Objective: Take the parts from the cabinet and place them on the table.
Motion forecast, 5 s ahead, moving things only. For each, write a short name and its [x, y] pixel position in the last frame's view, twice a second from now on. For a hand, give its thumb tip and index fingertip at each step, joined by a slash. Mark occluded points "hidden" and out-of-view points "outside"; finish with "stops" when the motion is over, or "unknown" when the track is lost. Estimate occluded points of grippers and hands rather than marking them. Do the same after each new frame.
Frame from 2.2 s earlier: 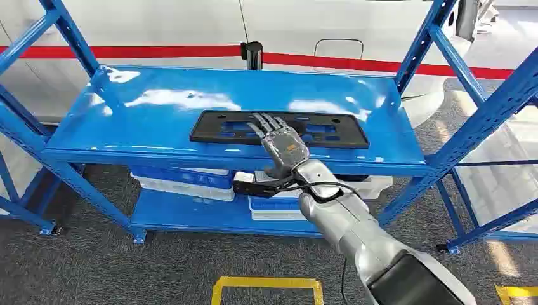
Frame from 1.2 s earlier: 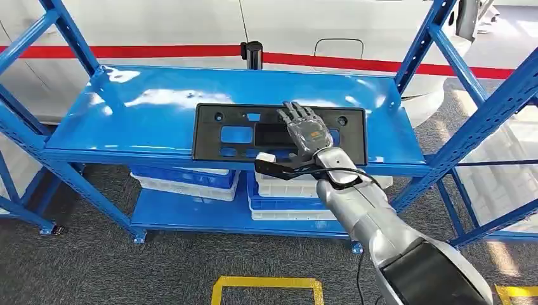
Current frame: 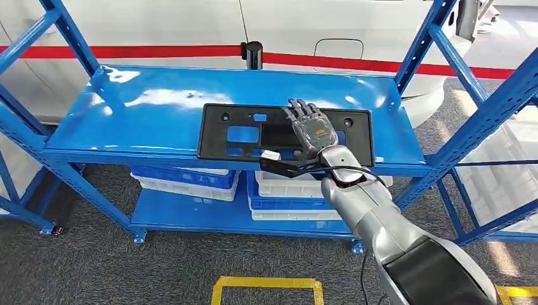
right robot hand: [295, 153]/[283, 109] [292, 141]/[280, 95] [288, 129]/[276, 80] [297, 95]/[283, 40] [332, 103]/[316, 44] [358, 130]/[339, 71] [351, 176]/[335, 124] [332, 202]/[319, 155] [321, 189]/[305, 144] [309, 174]/[292, 129] [298, 172]/[279, 127]

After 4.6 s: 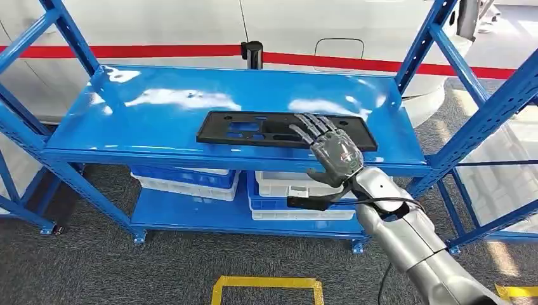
black license plate holder: [287, 130] [287, 130] [287, 130] [287, 130] [287, 130] [287, 130] [287, 130] [287, 130] [287, 131] [283, 135] [282, 110]
right robot hand: [308, 172]/[290, 126] [296, 172]/[277, 127] [290, 173]/[269, 128] [289, 169]/[268, 124] [290, 167]/[269, 123] [293, 164]/[273, 121] [301, 157]/[284, 112] [307, 151]/[292, 104] [306, 150]/[295, 118] [303, 151]/[293, 130] [307, 130]/[298, 105]

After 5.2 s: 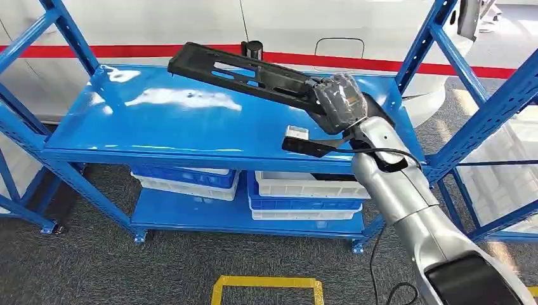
black license plate holder: [283, 87] [285, 93] [292, 106] [298, 117] [302, 120] [300, 119] [300, 119] [304, 121] [302, 123] [303, 126] [308, 126]
right robot hand: [313, 111]/[307, 82] [320, 119]/[317, 88] [323, 132]/[323, 102] [326, 143]/[326, 115] [328, 147]/[329, 119] [326, 146]/[327, 116] [327, 146]/[328, 117] [330, 148]/[331, 119] [326, 150]/[327, 121] [330, 154]/[331, 126] [332, 155]/[335, 126]

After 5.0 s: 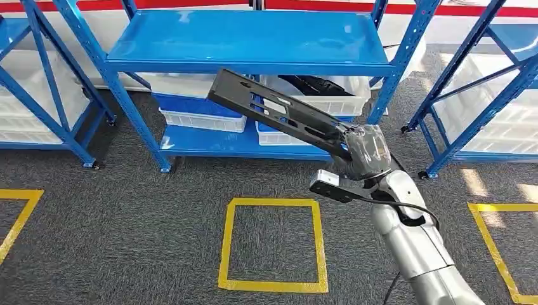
black license plate holder: [308, 126] [312, 131] [316, 140] [314, 133] [322, 119] [324, 119] [328, 120] [331, 121] [333, 123] [334, 127] [335, 129]
right robot hand: [332, 155]/[335, 126] [337, 160]/[341, 132] [339, 169]/[345, 141] [338, 164]/[345, 137] [345, 151]/[354, 125] [347, 150]/[356, 125] [351, 151]/[360, 125] [353, 152]/[362, 126] [354, 154]/[363, 128] [355, 158]/[364, 132] [355, 159]/[365, 134]

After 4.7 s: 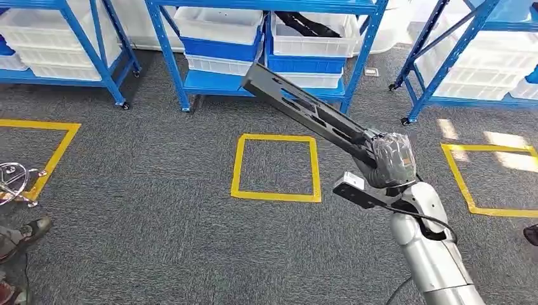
black license plate holder: [335, 129] [335, 129] [336, 128] [337, 128] [338, 130] [338, 132] [333, 132] [329, 132] [325, 132] [320, 142] [307, 148]
right robot hand: [355, 159]/[364, 133] [356, 160]/[365, 134] [357, 160]/[367, 135] [358, 160]/[368, 135] [359, 162]/[369, 136] [358, 164]/[368, 137] [355, 163]/[363, 136] [352, 163]/[358, 136] [350, 165]/[352, 138] [347, 176]/[348, 149] [335, 182]/[334, 155]
human hand: outside outside outside outside outside outside outside outside [34, 50]/[39, 48] [82, 51]/[90, 56] [123, 47]/[130, 54]

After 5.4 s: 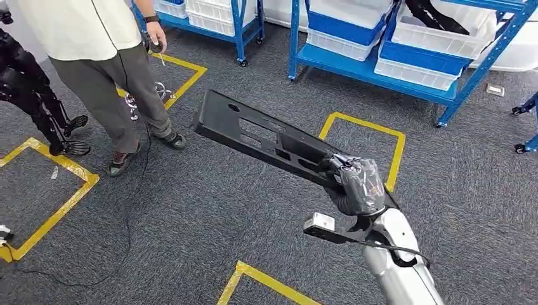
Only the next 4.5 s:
black license plate holder: [296, 152] [291, 150] [298, 153] [293, 150] [297, 149] [291, 144] [287, 145] [283, 145] stops
right robot hand: [325, 186]/[323, 159] [322, 184]/[319, 157] [329, 187]/[325, 159] [326, 184]/[323, 156] [330, 184]/[327, 155] [324, 179]/[319, 152] [322, 179]/[315, 152] [320, 179]/[312, 152] stops
human hand: [156, 44]/[162, 52] [198, 36]/[203, 44] [240, 33]/[244, 40] [280, 31]/[284, 39] [326, 37]/[330, 43] [374, 46]/[377, 52] [436, 67]/[438, 73] [485, 89]/[489, 94] outside outside

